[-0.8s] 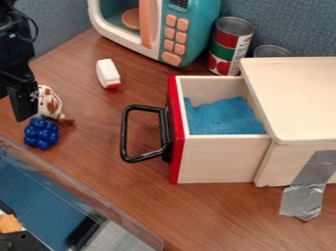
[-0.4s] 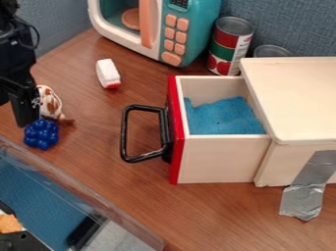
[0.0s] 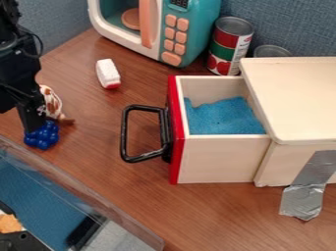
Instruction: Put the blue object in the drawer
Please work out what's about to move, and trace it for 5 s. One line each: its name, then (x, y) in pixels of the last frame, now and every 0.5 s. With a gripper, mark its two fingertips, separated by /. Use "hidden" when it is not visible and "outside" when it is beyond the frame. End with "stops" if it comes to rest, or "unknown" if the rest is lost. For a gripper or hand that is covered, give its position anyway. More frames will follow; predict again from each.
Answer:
blue toy berry cluster: (41, 133) (41, 133) (41, 133) (41, 133) (39, 132) (44, 128) (84, 107) (146, 88) (171, 90) (185, 97) (198, 104)
black robot gripper: (34, 128)/(5, 110) (37, 127)/(7, 108) (41, 126)/(12, 111) (47, 135)/(17, 118) (48, 143)/(23, 125) (52, 136)/(27, 123) (91, 113)/(67, 101) (155, 93)/(130, 80) (183, 92)/(154, 78) (199, 94)/(168, 79) (215, 97)/(181, 81)

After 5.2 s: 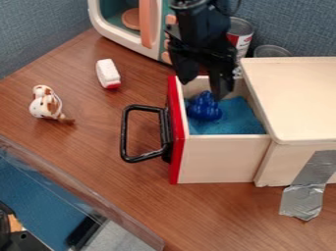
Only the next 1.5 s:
blue toy berry cluster: (204, 107) (204, 114) stops
black robot gripper: (221, 97)/(186, 81) (174, 95)/(142, 75) (121, 94)/(93, 78) (84, 111)/(59, 87)

